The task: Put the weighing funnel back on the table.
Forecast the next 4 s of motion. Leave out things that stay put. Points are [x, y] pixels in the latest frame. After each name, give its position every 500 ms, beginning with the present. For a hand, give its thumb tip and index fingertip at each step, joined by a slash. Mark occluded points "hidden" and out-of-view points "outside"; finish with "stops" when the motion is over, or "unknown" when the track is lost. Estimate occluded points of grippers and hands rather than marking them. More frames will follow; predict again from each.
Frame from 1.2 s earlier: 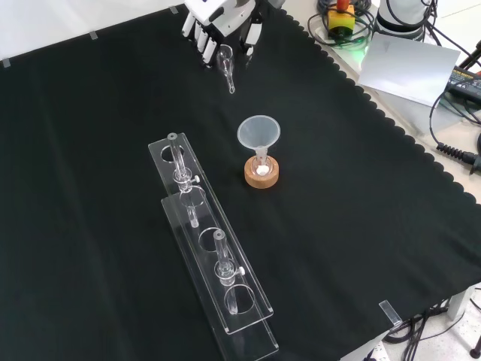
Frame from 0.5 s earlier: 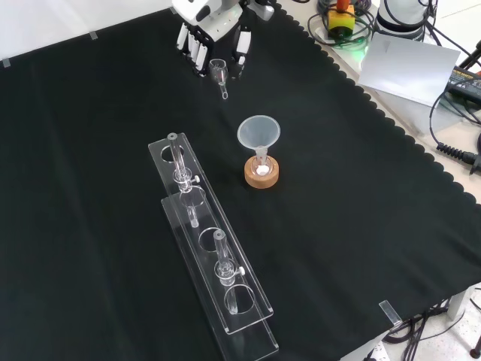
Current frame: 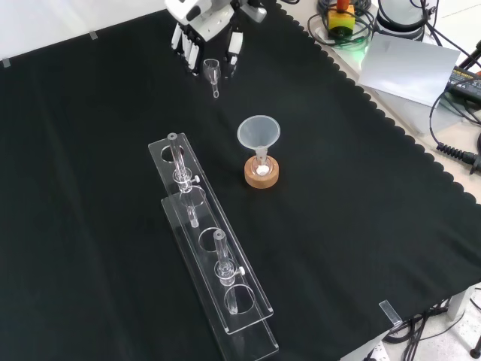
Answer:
glass weighing funnel: [213, 75] [215, 100] [214, 115] [213, 126] [211, 137] [212, 144] [207, 147] stops
white five-fingered robot hand: [228, 77]/[195, 75] [230, 101]/[198, 101] [229, 115]/[199, 116] [227, 126]/[197, 128] [225, 138]/[196, 138] [226, 143]/[196, 145] [219, 144]/[189, 146] [220, 141]/[186, 143] [218, 127]/[180, 133]

